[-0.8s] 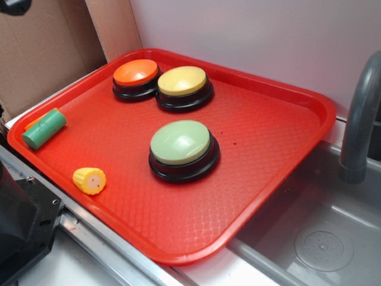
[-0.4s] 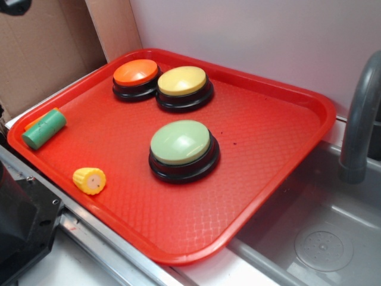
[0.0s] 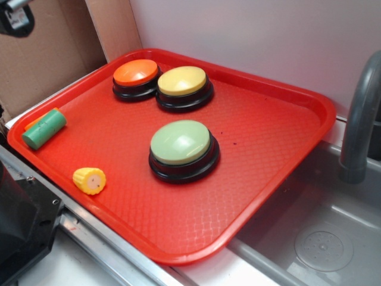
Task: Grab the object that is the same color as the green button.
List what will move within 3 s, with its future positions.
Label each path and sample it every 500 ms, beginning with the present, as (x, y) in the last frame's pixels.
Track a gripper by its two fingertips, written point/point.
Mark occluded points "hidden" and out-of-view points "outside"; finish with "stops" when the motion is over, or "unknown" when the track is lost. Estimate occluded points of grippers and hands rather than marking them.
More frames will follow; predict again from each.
green cylinder: (44, 129) (44, 129) (44, 129) (44, 129) (44, 129) (45, 120) (46, 111)
robot's right gripper: outside/(26, 36) (16, 72)/(45, 77) (22, 103)/(52, 111) (24, 120)/(54, 131) (31, 129)/(63, 139) (38, 136)/(64, 144) (40, 122)/(65, 128)

